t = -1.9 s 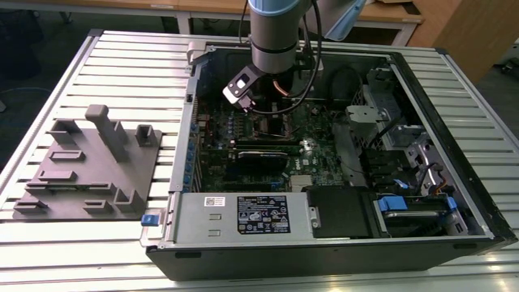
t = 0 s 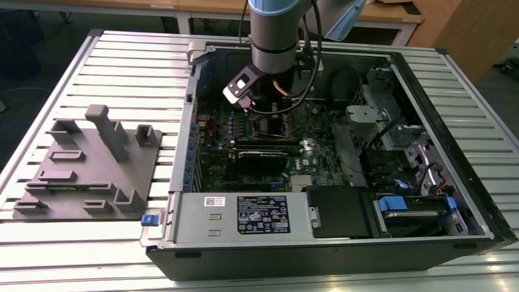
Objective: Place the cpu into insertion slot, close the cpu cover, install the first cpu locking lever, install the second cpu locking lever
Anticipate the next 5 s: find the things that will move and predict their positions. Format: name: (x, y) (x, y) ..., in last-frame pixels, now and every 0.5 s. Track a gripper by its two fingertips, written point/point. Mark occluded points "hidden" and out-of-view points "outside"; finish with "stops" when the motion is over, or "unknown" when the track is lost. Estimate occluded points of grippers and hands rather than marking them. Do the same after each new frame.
gripper: (272, 141)/(270, 121) (271, 140)/(269, 121) (271, 139)/(269, 119) (270, 138)/(268, 119) (270, 136)/(269, 122) (269, 133)/(269, 124) (269, 130)/(269, 127) stops

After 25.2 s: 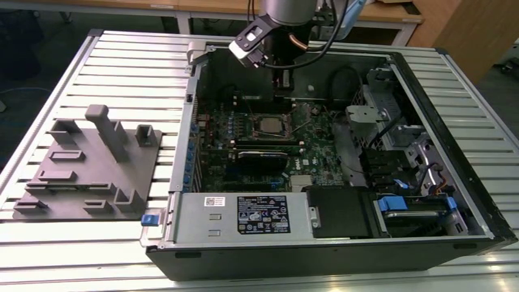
gripper: (276, 109)/(276, 109) (277, 109)/(277, 109) (278, 109)/(278, 109) (278, 109)/(278, 109) (279, 109)/(279, 109) (279, 109)/(279, 109) (280, 109)/(280, 109) (281, 109)/(281, 109) (282, 109)/(282, 109) (283, 109)/(283, 109) (288, 110)/(288, 110)

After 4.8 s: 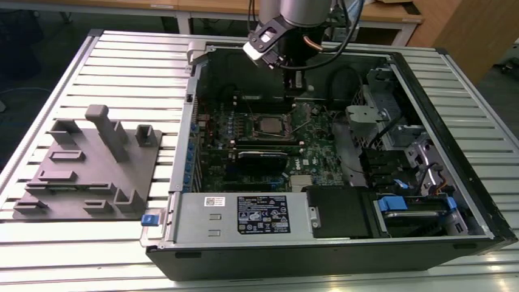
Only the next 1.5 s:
gripper: (286, 110)/(286, 109) (292, 110)/(292, 110) (296, 110)/(296, 110) (299, 110)/(299, 110)

